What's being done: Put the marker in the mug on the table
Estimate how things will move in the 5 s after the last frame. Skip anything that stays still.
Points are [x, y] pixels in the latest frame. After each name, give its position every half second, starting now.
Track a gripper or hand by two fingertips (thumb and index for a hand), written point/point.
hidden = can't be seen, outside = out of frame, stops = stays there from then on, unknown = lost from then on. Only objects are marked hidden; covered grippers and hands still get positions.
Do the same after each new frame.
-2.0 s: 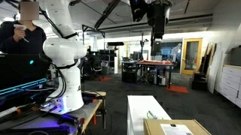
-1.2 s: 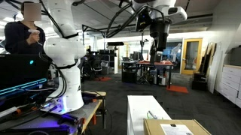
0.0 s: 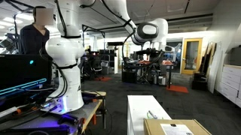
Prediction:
grey marker with blue cap: [153, 116] [153, 116] [153, 116] [153, 116] [153, 116] [153, 116] [153, 116] [153, 116] [153, 116] [153, 115] [154, 109]
human hand: outside outside outside [38, 23]/[41, 26] [40, 25]/[44, 28] [42, 28]/[46, 30] [43, 28]/[47, 31] [43, 28]/[47, 31] [42, 26]/[46, 29] [41, 23]/[45, 26] [42, 22]/[46, 24]
gripper: [159, 83]/[149, 80] [155, 92]/[146, 88] [152, 99]/[143, 93] [153, 100]/[144, 94] [154, 108]/[143, 102] [154, 113]/[143, 107] [153, 117]/[143, 111] [152, 117]/[146, 114] [151, 117]/[148, 115] [152, 115]/[149, 114] [154, 110]/[151, 109]

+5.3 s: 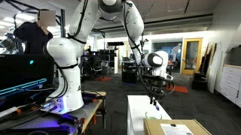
grey marker with blue cap: [156, 105] [155, 99] [154, 97] [152, 99] [148, 101] [147, 104] [146, 107] stops
human hand: [42, 21]/[46, 23] [47, 24]/[51, 25] [50, 24]/[54, 26] [53, 26]/[58, 27] [54, 28]/[58, 31] [52, 31]/[56, 34] [51, 31]/[55, 34] [51, 31]/[54, 33] [50, 30]/[54, 33] [45, 34]/[49, 37] [39, 39]/[44, 42]
gripper: [155, 105]/[152, 104] [155, 98]/[152, 98] [153, 97]/[151, 96] [150, 99]/[148, 98] [147, 102]/[145, 101] [146, 106]/[144, 105] [145, 110]/[141, 107] [146, 111]/[138, 106] stops

